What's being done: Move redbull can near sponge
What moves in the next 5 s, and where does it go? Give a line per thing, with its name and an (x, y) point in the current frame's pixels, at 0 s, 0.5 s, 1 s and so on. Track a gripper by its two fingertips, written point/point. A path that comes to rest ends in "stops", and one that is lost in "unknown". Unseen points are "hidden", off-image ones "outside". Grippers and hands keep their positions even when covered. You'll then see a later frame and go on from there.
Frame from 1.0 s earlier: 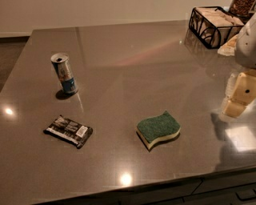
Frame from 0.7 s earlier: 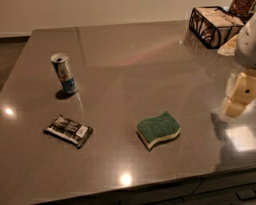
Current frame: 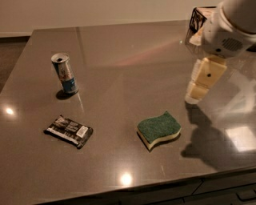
Red Bull can: (65, 74) (65, 74) (65, 74) (65, 74) (65, 74) (65, 74) (65, 74) (67, 73) (74, 69) (90, 66) (110, 66)
robot gripper: (190, 102)/(190, 41) (156, 95)/(160, 38) (122, 88)/(130, 35) (98, 87)/(107, 36) (78, 88)/(89, 38) (63, 87)/(73, 43) (57, 82)/(64, 56) (56, 76)/(61, 63) (65, 69)/(70, 58) (83, 66)/(87, 54) (104, 68)/(107, 55)

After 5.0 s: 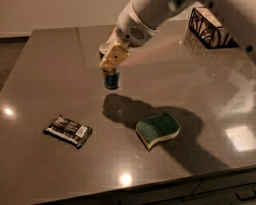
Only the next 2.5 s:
Red Bull can: (110, 66) (124, 76) (133, 86) (138, 94) (140, 96) (141, 95)
robot gripper: (104, 68)/(107, 55) (119, 80)/(121, 64) (129, 90)/(130, 72) (134, 97)/(134, 77) (137, 100)/(137, 78) (141, 111)/(136, 67)

